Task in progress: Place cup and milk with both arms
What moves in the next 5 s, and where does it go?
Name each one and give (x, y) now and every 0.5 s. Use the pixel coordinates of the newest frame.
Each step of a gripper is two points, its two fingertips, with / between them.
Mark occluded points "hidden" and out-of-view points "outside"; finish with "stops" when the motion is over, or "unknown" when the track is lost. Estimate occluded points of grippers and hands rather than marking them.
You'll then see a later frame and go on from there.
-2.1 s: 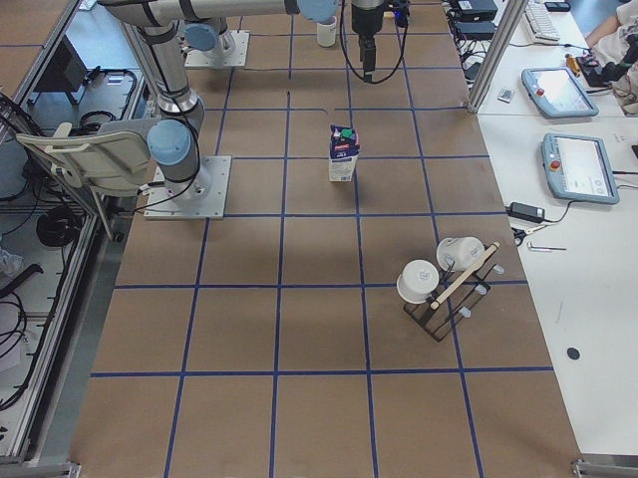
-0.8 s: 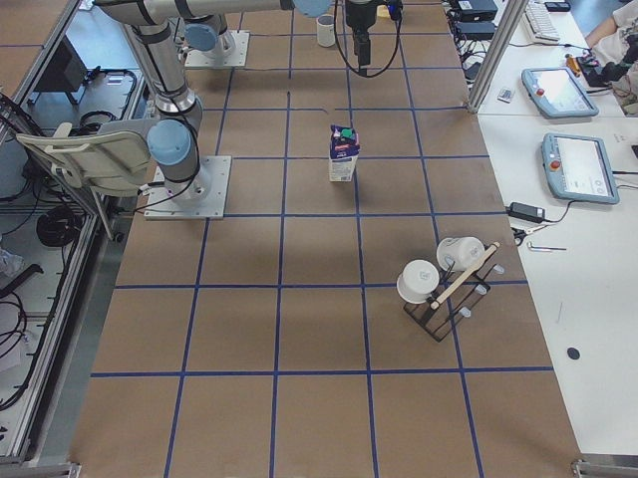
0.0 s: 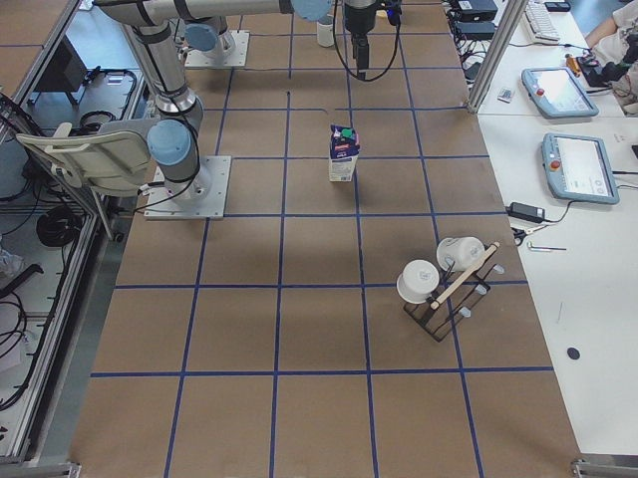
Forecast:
white cup: (326, 32) (326, 32) (326, 32) (326, 32) (326, 32) (326, 32) (326, 38) (325, 48) (325, 58) (326, 71) (326, 84)
left gripper: outside outside outside outside outside (324, 27)/(328, 31) (324, 33)/(328, 37) (324, 43)/(329, 47) (324, 53)/(329, 57) (326, 62)/(333, 66) (329, 70)/(337, 76)

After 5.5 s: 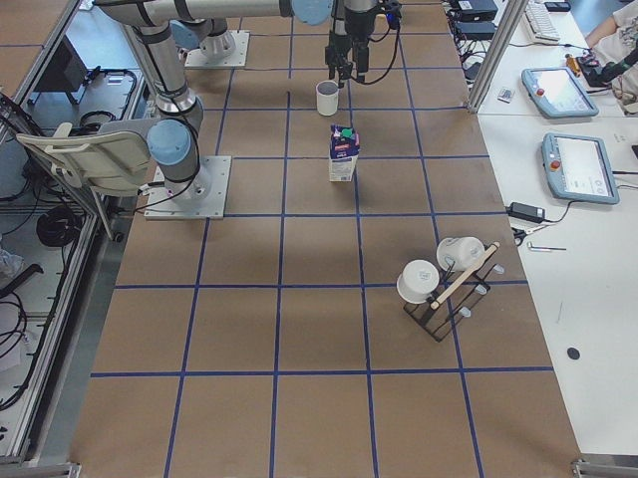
blue and white milk carton: (343, 153) (343, 153) (343, 153) (343, 153) (341, 138) (339, 121) (337, 105) stops
right gripper: (361, 82)/(361, 74) (365, 105)/(365, 96) (355, 123)/(355, 114) (345, 141)/(345, 132) (342, 128)/(342, 119) (340, 111)/(340, 102) (338, 95)/(338, 87) (337, 94)/(337, 86) (336, 93)/(336, 85) (340, 91)/(340, 83) (348, 87)/(348, 79)

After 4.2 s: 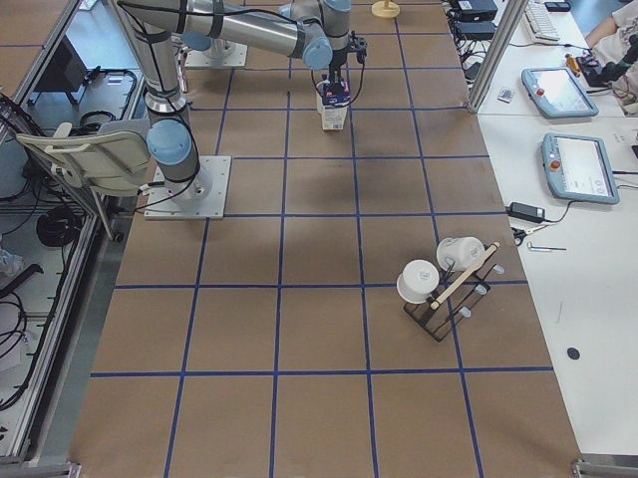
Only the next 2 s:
right gripper: (335, 93)/(335, 85) (344, 89)/(344, 81) (352, 84)/(352, 77) (357, 77)/(357, 70) (361, 73)/(361, 66)

